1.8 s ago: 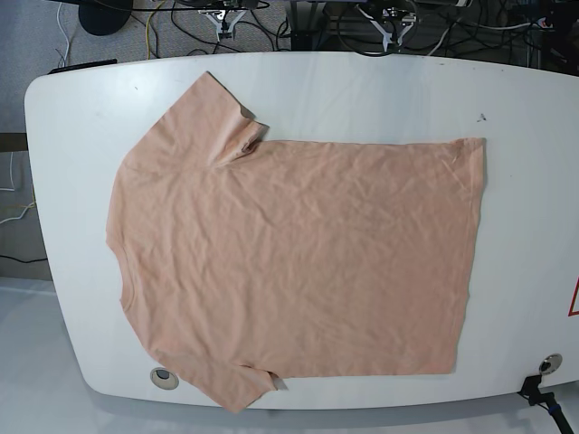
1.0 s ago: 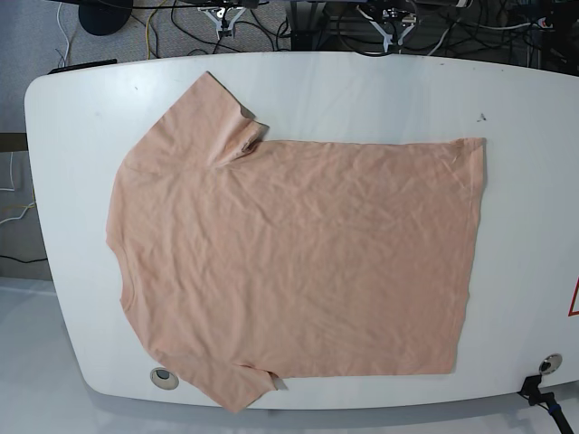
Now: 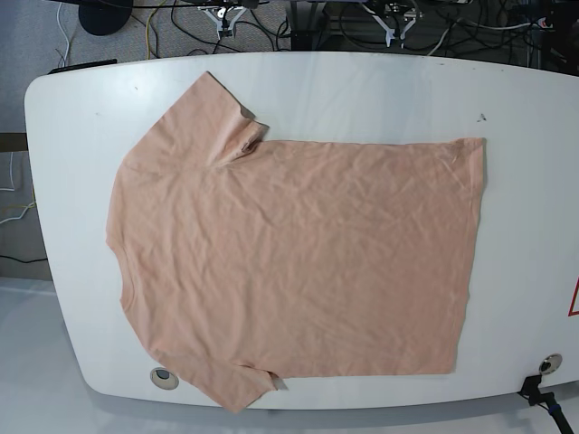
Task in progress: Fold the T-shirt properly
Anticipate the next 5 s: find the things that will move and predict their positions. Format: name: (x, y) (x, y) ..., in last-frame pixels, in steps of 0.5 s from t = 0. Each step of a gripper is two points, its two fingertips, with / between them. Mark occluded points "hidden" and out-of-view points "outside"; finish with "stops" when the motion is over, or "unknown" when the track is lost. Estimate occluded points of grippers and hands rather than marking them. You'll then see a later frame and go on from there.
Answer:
robot's left gripper: (386, 15)/(386, 15) (387, 19)/(387, 19) (389, 12)/(389, 12) (393, 22)/(393, 22) (399, 3)/(399, 3) outside outside (445, 23)/(445, 23) (464, 81)/(463, 81) (461, 110)/(460, 109) (467, 123)/(448, 114)
robot's right gripper: (233, 4)/(233, 4) (233, 6)/(233, 6) (231, 2)/(231, 2) outside outside outside outside (103, 23)/(103, 23) (75, 93)/(75, 93) (104, 125)/(104, 125) (110, 106)/(95, 106)

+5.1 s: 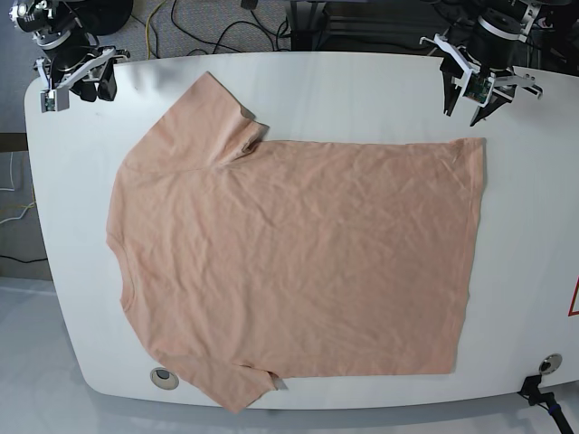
robot's left gripper: (469, 127)/(449, 118) (474, 134)/(453, 125) (470, 162)/(453, 155) (468, 160)/(451, 154) (465, 156)/(448, 150) (486, 165)/(470, 161) (517, 153)/(504, 154) (514, 150)/(502, 152) (510, 148)/(499, 151) (505, 152)/(494, 155) (504, 148)/(493, 150)
robot's right gripper: (110, 105)/(95, 105) (130, 106)/(114, 106) (138, 132)/(121, 129) (146, 123)/(131, 120) (180, 125)/(165, 124) (178, 118)/(177, 118) stops

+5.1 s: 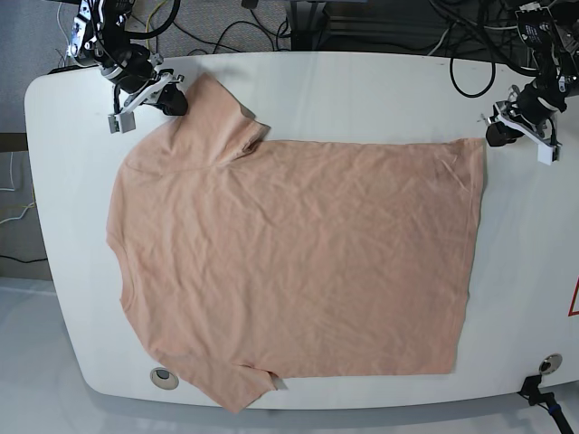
peach T-shirt: (283, 247) (283, 247) (283, 247) (282, 246) (282, 246) (280, 232) (278, 214) (276, 228) (276, 244) (277, 248) (270, 248)
robot's left gripper: (501, 147)/(494, 149) (503, 147)/(490, 151) (505, 151)/(490, 156) (477, 160)/(461, 164) (461, 156)/(460, 156) (461, 141)/(460, 141) (487, 120)/(486, 120) (494, 140)/(494, 140) (506, 194)/(506, 194) (510, 203)/(509, 203) (518, 206)/(518, 206)
robot's right gripper: (180, 118)/(179, 118) (180, 120)/(179, 120) (180, 121)/(180, 121) (182, 119)/(181, 119) (181, 118)/(181, 118) (150, 110)/(149, 110) (132, 101)/(132, 101) (124, 142)/(124, 142) (118, 178)/(117, 178) (119, 200)/(119, 200) (118, 205)/(118, 205)

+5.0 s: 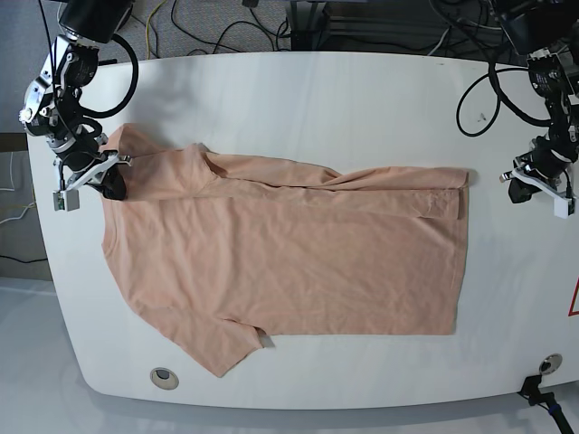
robot's left gripper: (518, 206)/(518, 206) (520, 205)/(518, 206) (522, 183)/(519, 184) (527, 201)/(524, 201) (529, 203)/(526, 203) (529, 203)/(526, 203) (535, 204)/(532, 205) (506, 218)/(502, 217) (485, 211)/(456, 195) (479, 202)/(451, 187) (475, 193)/(450, 181)
robot's right gripper: (118, 205)/(118, 205) (158, 247)/(158, 247) (166, 222)/(165, 222) (165, 234)/(164, 234) (161, 263)/(160, 263) (164, 273)/(163, 273) (185, 284)/(154, 283) (185, 247)/(151, 251) (186, 238)/(152, 242) stops

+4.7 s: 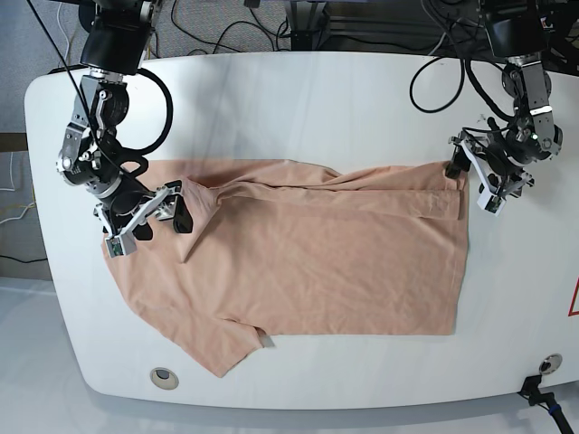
peach T-shirt: (272, 252) (274, 252) (275, 252) (277, 251) (277, 251) (278, 251) (283, 250) (293, 229) (306, 192) (311, 175) (310, 175)
robot's left gripper: (477, 195)/(449, 181) (476, 193)/(450, 181) (480, 193)/(454, 181) (489, 193)/(464, 182) (490, 193)/(465, 181) (487, 192)/(466, 182) (478, 183)/(474, 181) (475, 154)/(474, 153) (508, 105)/(506, 104) (513, 98)/(504, 94) (521, 108)/(504, 99)
robot's right gripper: (186, 238)/(152, 242) (189, 218)/(155, 222) (161, 208)/(125, 216) (110, 199)/(76, 195) (119, 180)/(87, 174) (110, 178)/(108, 178) (120, 178)/(118, 177) (127, 156)/(124, 155) (132, 99)/(129, 99) (137, 93)/(134, 93) (136, 91)/(127, 91)

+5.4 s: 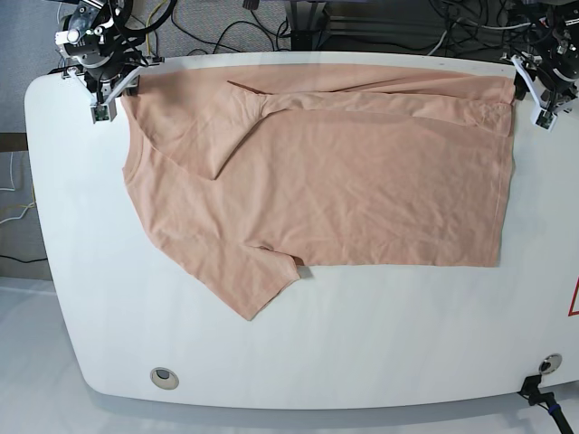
robot's left gripper: (536, 113)/(518, 104) (538, 123)/(520, 114) (540, 138)/(522, 129) (536, 203)/(518, 196) (513, 259)/(496, 254) (483, 269)/(467, 266) (498, 266)/(482, 263) (519, 253)/(503, 251) (509, 253)/(493, 252) (503, 254)/(474, 255) (486, 259)/(460, 259)
robot's right gripper: (132, 100)/(120, 100) (136, 97)/(121, 98) (148, 111)/(109, 116) (158, 180)/(118, 186) (174, 255)/(138, 258) (167, 275)/(138, 271) (197, 261)/(167, 261) (205, 259)/(184, 259) (195, 256)/(195, 256) stops

